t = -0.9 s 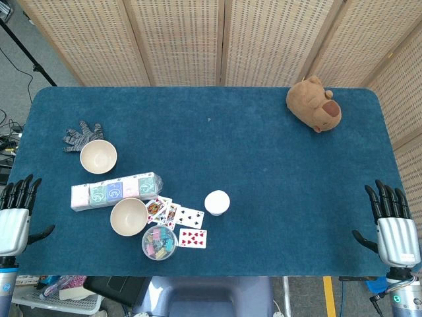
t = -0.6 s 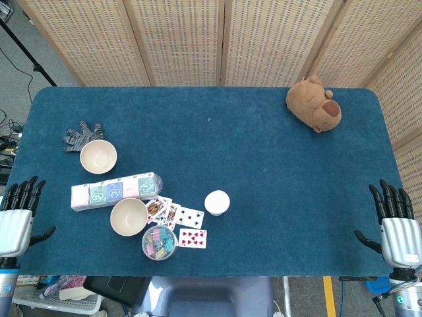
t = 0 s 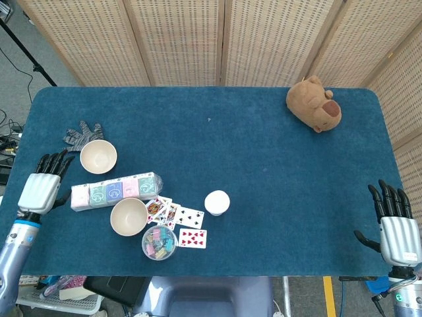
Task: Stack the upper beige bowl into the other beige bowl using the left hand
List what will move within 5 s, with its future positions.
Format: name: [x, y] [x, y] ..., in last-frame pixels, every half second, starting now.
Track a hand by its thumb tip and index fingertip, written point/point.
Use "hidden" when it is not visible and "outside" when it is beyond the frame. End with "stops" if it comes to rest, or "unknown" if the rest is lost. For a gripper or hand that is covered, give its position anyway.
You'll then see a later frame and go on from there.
beige bowl: [98, 157] [98, 157] [98, 157] [97, 153] [116, 165] [111, 197] [117, 211] [125, 214] [127, 215] stops
left robot hand: [71, 190]/[74, 157] [78, 186]/[88, 155] [87, 174]/[92, 164] [89, 170]/[91, 164] [105, 183]/[107, 179] [97, 215]/[99, 211] [101, 228]/[104, 225] [109, 229]/[112, 227] [111, 234]/[115, 228] [107, 248]/[120, 225] [102, 256]/[120, 227]

